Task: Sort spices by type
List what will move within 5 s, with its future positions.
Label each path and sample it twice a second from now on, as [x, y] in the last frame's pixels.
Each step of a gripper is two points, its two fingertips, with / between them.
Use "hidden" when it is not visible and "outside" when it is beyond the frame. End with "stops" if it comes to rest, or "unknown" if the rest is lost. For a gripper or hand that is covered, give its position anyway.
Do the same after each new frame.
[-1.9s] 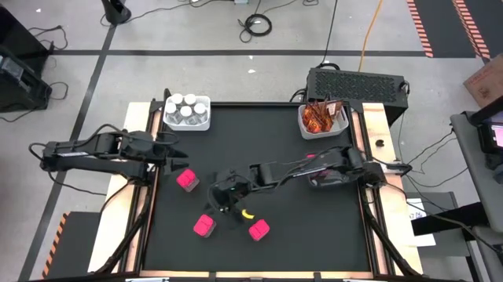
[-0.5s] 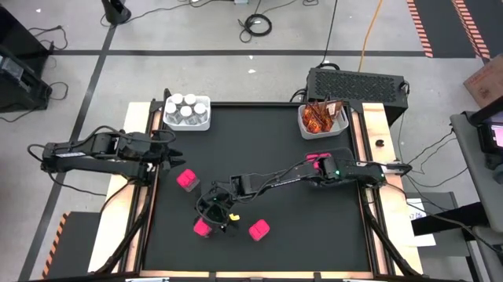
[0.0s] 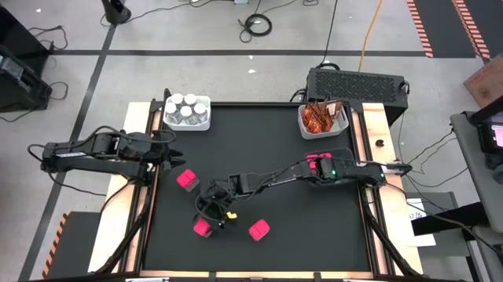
pink-lidded spice jar: [204, 227] [204, 226] [206, 228] [205, 228] [206, 228] [209, 222] [216, 208] [224, 194] [265, 176] [306, 158] [333, 151]
left gripper: [186, 161]/[184, 154] [186, 161]/[184, 154] [186, 161]/[184, 154] [186, 161]/[184, 154] [186, 161]/[184, 154] [187, 161]/[184, 153] [188, 160]/[186, 152] [189, 159]/[187, 150] [191, 158]/[189, 149] [193, 157]/[190, 148] [196, 157]/[193, 149]
right gripper: [199, 221]/[213, 230] [199, 221]/[213, 230] [200, 222]/[215, 231] [200, 222]/[214, 231] [200, 222]/[214, 231] [203, 216]/[217, 225] [210, 202]/[225, 211] [218, 189]/[233, 197] [260, 171]/[270, 182] [302, 154]/[308, 167] [328, 146]/[332, 160]

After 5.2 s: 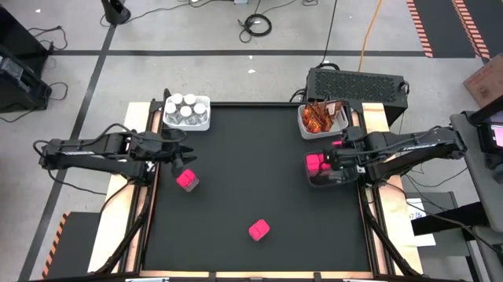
pink-lidded spice jar: [340, 150] [340, 154] [336, 156] [334, 160] stops
left gripper: [197, 157]/[194, 150] [198, 157]/[195, 149] [199, 157]/[195, 149] [199, 158]/[195, 150] [199, 162]/[196, 154] [181, 173]/[186, 166] [176, 180]/[186, 171] [178, 183]/[189, 172] [182, 187]/[193, 176] [186, 190]/[197, 179] [191, 191]/[204, 179]
right gripper: [335, 146]/[339, 159] [336, 149]/[339, 163] [332, 151]/[336, 164] [330, 153]/[335, 168] [317, 153]/[324, 169] [301, 140]/[308, 135] [287, 145]/[293, 131] [277, 155]/[280, 139] [277, 154]/[279, 139] [276, 154]/[278, 139] [279, 147]/[283, 133]

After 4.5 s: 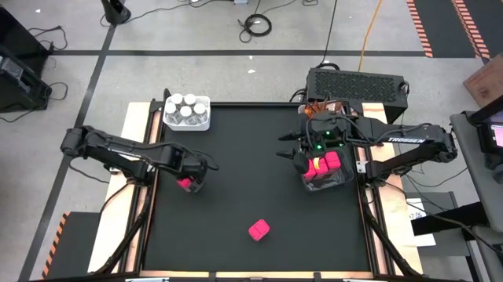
pink-lidded spice jar: [187, 182] [195, 182] [202, 182] [228, 180] [282, 176] [309, 174] [318, 174] [316, 175] [320, 179] stops
left gripper: [186, 190]/[197, 179] [191, 191]/[204, 179] [196, 191]/[211, 179] [222, 189]/[236, 177] [277, 185]/[289, 172] [305, 183]/[314, 170] [314, 183]/[322, 169] [314, 184]/[321, 169] [314, 186]/[321, 168] [308, 183]/[315, 164] [273, 165]/[278, 150]
right gripper: [276, 154]/[278, 139] [279, 147]/[283, 133] [283, 140]/[287, 127] [292, 132]/[296, 119] [307, 122]/[312, 109] [319, 116]/[325, 103] [329, 113]/[336, 100] [331, 112]/[338, 99] [331, 112]/[338, 99] [331, 116]/[338, 103] [330, 135]/[335, 122]

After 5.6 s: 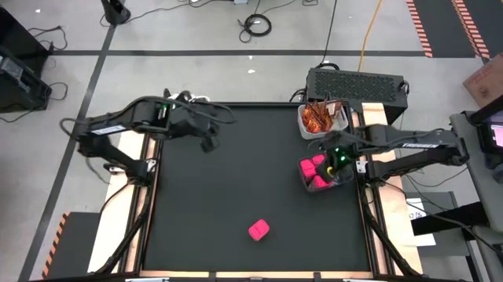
pink-lidded spice jar: [322, 181] [324, 180] [329, 179] [338, 177] [337, 177] [337, 177] [338, 177] hidden hidden hidden hidden
left gripper: [218, 143]/[219, 129] [219, 163]/[228, 154] [222, 164]/[230, 156] [221, 166]/[230, 157] [222, 168]/[232, 165] [221, 197]/[232, 194] [221, 232]/[230, 225] [238, 247]/[247, 237] [251, 246]/[261, 230] [254, 243]/[264, 226] [255, 240]/[264, 225]
right gripper: [316, 165]/[321, 173] [314, 174]/[319, 180] [318, 175]/[322, 182] [325, 175]/[329, 182] [321, 174]/[325, 180] [316, 172]/[321, 179] [313, 174]/[319, 183] [316, 177]/[323, 187] stops

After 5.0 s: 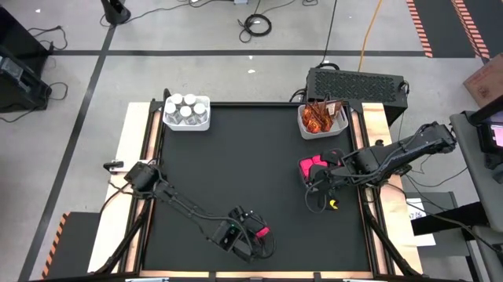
pink-lidded spice jar: [259, 230] [259, 230] [261, 230] [274, 213] [302, 174] [315, 165] [319, 175] [320, 177] [321, 179] stops
left gripper: [255, 240]/[264, 225] [255, 239]/[263, 225] [257, 238]/[265, 224] [271, 222]/[279, 207] [302, 183]/[307, 168] [315, 175]/[321, 159] [317, 184]/[323, 169] [317, 185]/[322, 169] [316, 186]/[321, 169] [314, 185]/[318, 168] [303, 175]/[306, 160]
right gripper: [318, 179]/[325, 189] [318, 179]/[325, 189] [318, 178]/[325, 188] [321, 173]/[328, 178] [328, 162]/[334, 160] [332, 158]/[336, 150] [332, 156]/[335, 150] [333, 155]/[335, 149] stops

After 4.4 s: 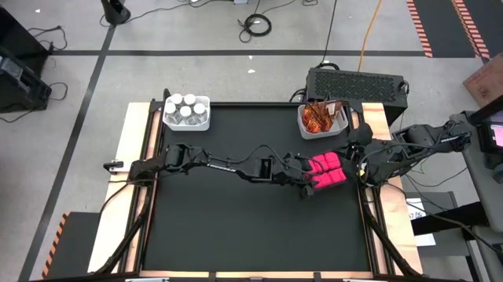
pink-lidded spice jar: [332, 161] [332, 161] [332, 161] [333, 162] [334, 162] [340, 162] [347, 161] stops
pink-lidded spice jar: [336, 176] [336, 176] [336, 176] [337, 176] [338, 176] [343, 176] [349, 176] stops
pink-lidded spice jar: [307, 169] [308, 169] [308, 168] [309, 169] [310, 169] [315, 165] [322, 161] stops
pink-lidded spice jar: [320, 164] [320, 164] [320, 165] [321, 165] [322, 165] [328, 163] [335, 161] stops
dark gray bin: [324, 172] [324, 172] [324, 172] [325, 172] [326, 171] [331, 169] [338, 168] stops
left gripper: [316, 186]/[320, 169] [305, 177]/[308, 162] [292, 168]/[293, 154] [272, 156]/[267, 143] [260, 149]/[251, 137] [258, 149]/[249, 136] [258, 146]/[248, 134] [258, 144]/[248, 132] [259, 146]/[248, 136] [259, 148]/[248, 138] [240, 146]/[231, 134]
right gripper: [333, 153]/[336, 147] [332, 152]/[336, 147] [328, 153]/[332, 150] [310, 163]/[313, 165] [299, 168]/[302, 174] [302, 166]/[305, 172] [302, 154]/[305, 159] [296, 135]/[299, 140] [301, 126]/[304, 132] [302, 116]/[305, 122] [298, 124]/[304, 123]

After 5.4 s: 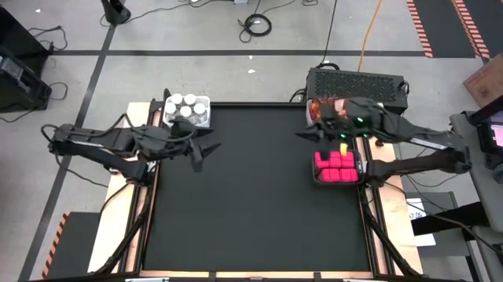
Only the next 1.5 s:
left gripper: [221, 143]/[214, 130] [209, 145]/[205, 134] [197, 146]/[197, 137] [190, 147]/[192, 139]
right gripper: [295, 134]/[303, 126] [303, 144]/[312, 141] [312, 153]/[320, 156] [317, 159]/[325, 164]

